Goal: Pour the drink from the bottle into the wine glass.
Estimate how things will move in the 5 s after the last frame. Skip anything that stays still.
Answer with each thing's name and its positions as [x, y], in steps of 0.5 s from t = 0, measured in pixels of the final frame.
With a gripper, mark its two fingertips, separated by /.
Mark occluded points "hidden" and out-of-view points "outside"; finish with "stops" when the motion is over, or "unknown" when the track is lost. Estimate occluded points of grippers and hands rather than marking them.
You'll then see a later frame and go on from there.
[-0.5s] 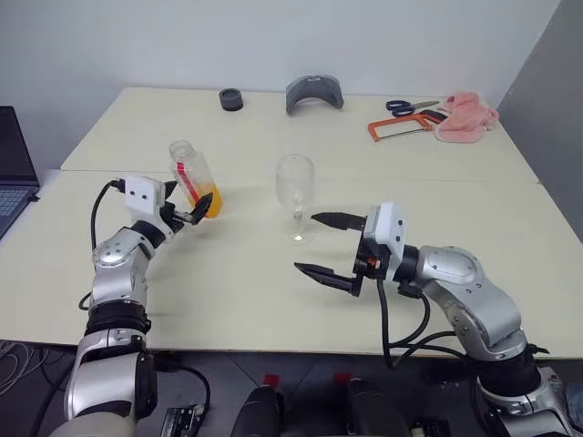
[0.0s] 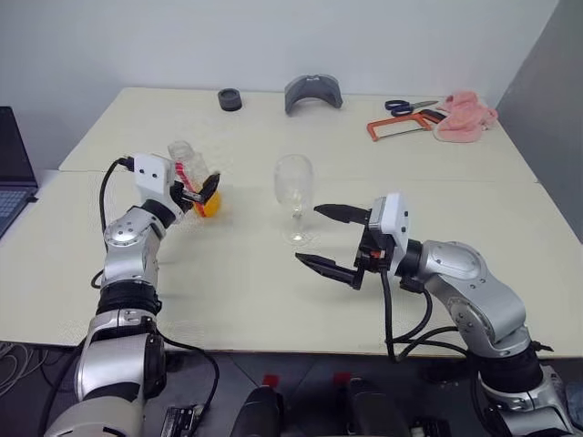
clear plastic juice bottle: [196, 180] [224, 160] [251, 140] [259, 132] [261, 130] [260, 120] [257, 117] [253, 113] [252, 110] [253, 107] [254, 105]
left gripper: [183, 165]/[220, 173] [215, 143]/[245, 159] [247, 122]/[271, 146] [265, 116]/[273, 147] [275, 116]/[270, 149] [276, 109]/[268, 144] [275, 106]/[266, 142] [271, 104]/[261, 139] [271, 101]/[260, 137] stops
right gripper: [313, 208]/[295, 254] [327, 194]/[305, 236] [341, 180]/[315, 218] [348, 174]/[321, 210] [351, 174]/[323, 208] [351, 175]/[323, 208] [350, 177]/[322, 211] [350, 178]/[322, 212] [352, 182]/[326, 217] [356, 187]/[331, 222] [360, 191]/[337, 227]

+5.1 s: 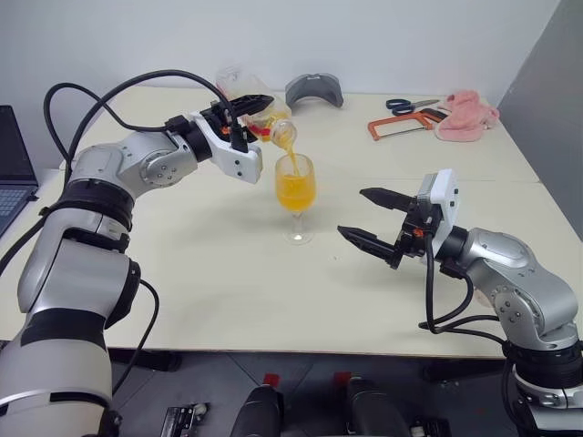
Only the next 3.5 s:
clear plastic juice bottle: [254, 105] [255, 109] [256, 113] [210, 136] [187, 182] stops
left gripper: [274, 98]/[261, 134] [266, 96]/[266, 129] [257, 94]/[271, 123] [195, 120]/[227, 128] [166, 167]/[200, 172] [161, 180]/[203, 186] [159, 205]/[198, 210] [151, 225]/[195, 228]
right gripper: [359, 191]/[337, 228] [357, 189]/[334, 226] [355, 187]/[332, 225] [336, 190]/[314, 230] [306, 196]/[285, 237] [307, 205]/[286, 246] [331, 231]/[309, 264] [378, 224]/[344, 239]

